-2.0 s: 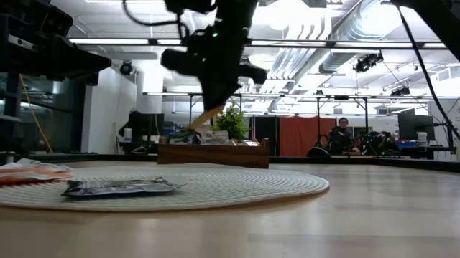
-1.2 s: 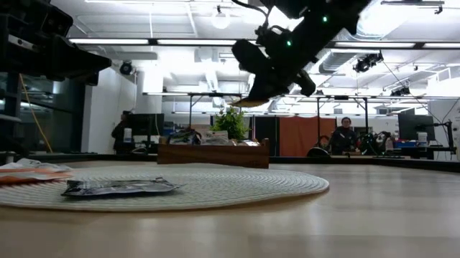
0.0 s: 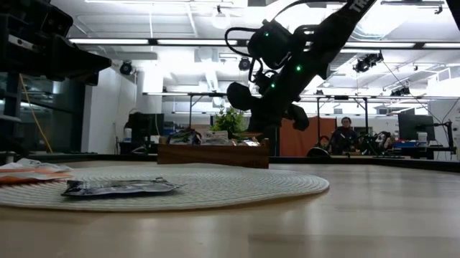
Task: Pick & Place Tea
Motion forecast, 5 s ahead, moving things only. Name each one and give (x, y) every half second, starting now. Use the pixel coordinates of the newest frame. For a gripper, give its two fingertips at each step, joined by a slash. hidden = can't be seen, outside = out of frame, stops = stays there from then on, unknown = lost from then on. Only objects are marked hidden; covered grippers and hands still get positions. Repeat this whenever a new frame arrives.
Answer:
robot's right gripper: (248, 133)/(248, 133) (242, 143)/(242, 143) (246, 145)/(246, 145) (249, 139)/(249, 139) (249, 140)/(251, 140) (246, 139)/(254, 141) (247, 136)/(255, 137) (247, 130)/(259, 132) (253, 96)/(261, 99) (257, 74)/(263, 82) (270, 68)/(269, 79)

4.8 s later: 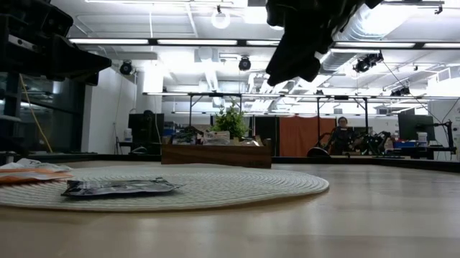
robot's right gripper: (265, 74)/(266, 84) (279, 62)/(275, 77) (305, 65)/(302, 79) (327, 74)/(326, 78) (333, 80)/(333, 80) (346, 85)/(346, 85) (365, 83)/(365, 83) (364, 75)/(364, 76) stops

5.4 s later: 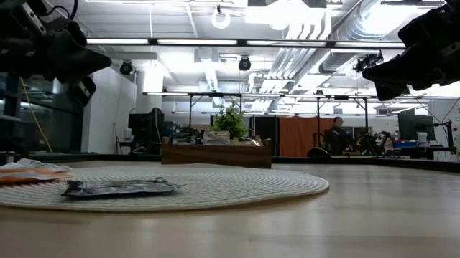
robot's left gripper: (108, 65)/(108, 65) (102, 63)/(102, 63) (94, 86)/(96, 80) (63, 96)/(69, 93) (21, 101)/(42, 98) (17, 137)/(55, 123) (7, 163)/(46, 146) (22, 165)/(59, 146) (28, 162)/(64, 141) (21, 163)/(52, 146) (28, 159)/(38, 154)

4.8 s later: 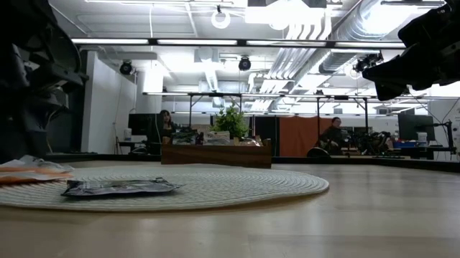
white and orange tea packet: (34, 166) (36, 166) (44, 158) (95, 101) (157, 77) (205, 90) (224, 111) (222, 128) (219, 135) (221, 139) (221, 139)
robot's left gripper: (25, 161)/(43, 151) (33, 157)/(33, 157) (44, 142)/(44, 142) (94, 84)/(94, 84) (145, 52)/(145, 52) (206, 71)/(206, 71) (218, 97)/(218, 97) (215, 110)/(215, 110) (215, 121)/(215, 121) (218, 128)/(218, 128) (217, 128)/(219, 128)

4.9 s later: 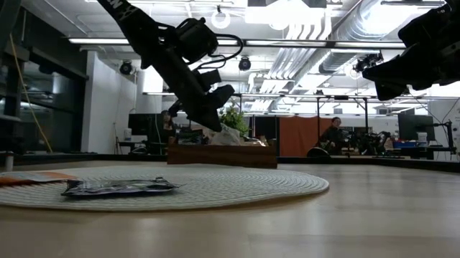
robot's left gripper: (218, 128)/(219, 128) (208, 121)/(218, 123) (183, 89)/(193, 88) (100, 87)/(112, 71) (5, 115)/(25, 91) outside outside outside outside outside outside

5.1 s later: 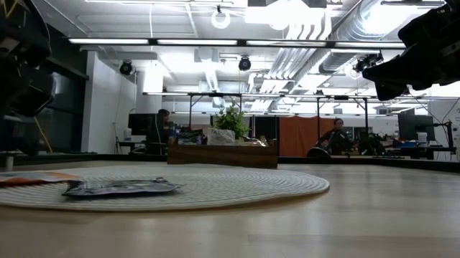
white and orange tea packet: (30, 177) (35, 170) (38, 163) (70, 139) (144, 108) (212, 87) (243, 99) (239, 98) (233, 100) (229, 104) (223, 110)
dark foil tea packet: (122, 187) (132, 186) (139, 186) stops
robot's left gripper: outside outside outside (40, 107)/(40, 107) (148, 64)/(148, 64) (204, 75)/(204, 75) (240, 81)/(240, 81) (234, 81)/(234, 81) (225, 88)/(225, 88) (226, 84)/(226, 84) (220, 95)/(220, 95)

